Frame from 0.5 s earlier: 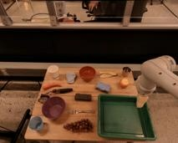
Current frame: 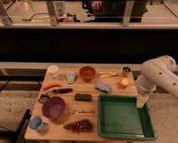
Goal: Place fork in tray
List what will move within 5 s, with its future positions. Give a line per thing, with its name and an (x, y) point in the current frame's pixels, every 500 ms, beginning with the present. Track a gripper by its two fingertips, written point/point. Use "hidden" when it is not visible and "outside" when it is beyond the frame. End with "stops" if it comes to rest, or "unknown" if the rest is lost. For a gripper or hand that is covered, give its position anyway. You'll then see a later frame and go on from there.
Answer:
robot's right gripper: (139, 105)/(133, 84) (139, 105)/(133, 84) (139, 105)/(133, 84) (139, 105)/(133, 84) (138, 105)/(132, 85) (133, 106)/(127, 86) (127, 108)/(120, 87) (122, 109)/(114, 88) (117, 110)/(108, 89) (111, 110)/(103, 90) (104, 110)/(96, 90)

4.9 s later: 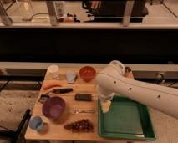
robot's right gripper: (105, 110)/(96, 90) (101, 109)/(92, 90) (96, 109)/(87, 89) (91, 108)/(83, 89) (87, 107)/(79, 88) (83, 107)/(76, 88) (83, 107)/(76, 88) (83, 106)/(77, 88) (83, 108)/(79, 90) (86, 109)/(82, 91) (88, 110)/(84, 92)

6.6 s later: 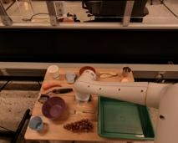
robot's right gripper: (79, 113)/(79, 95) (77, 116)/(77, 98) (77, 119)/(78, 100) (79, 117)/(80, 101) (78, 116)/(79, 101) (78, 115)/(79, 103) (79, 116)/(79, 104) (80, 113)/(80, 106) (80, 114)/(80, 106) (79, 114)/(80, 105) (78, 115)/(79, 104)

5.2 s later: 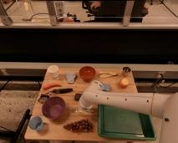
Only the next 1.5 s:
robot's right gripper: (78, 115)/(79, 104) (79, 115)/(80, 105) (80, 113)/(80, 108) (81, 111)/(81, 109)

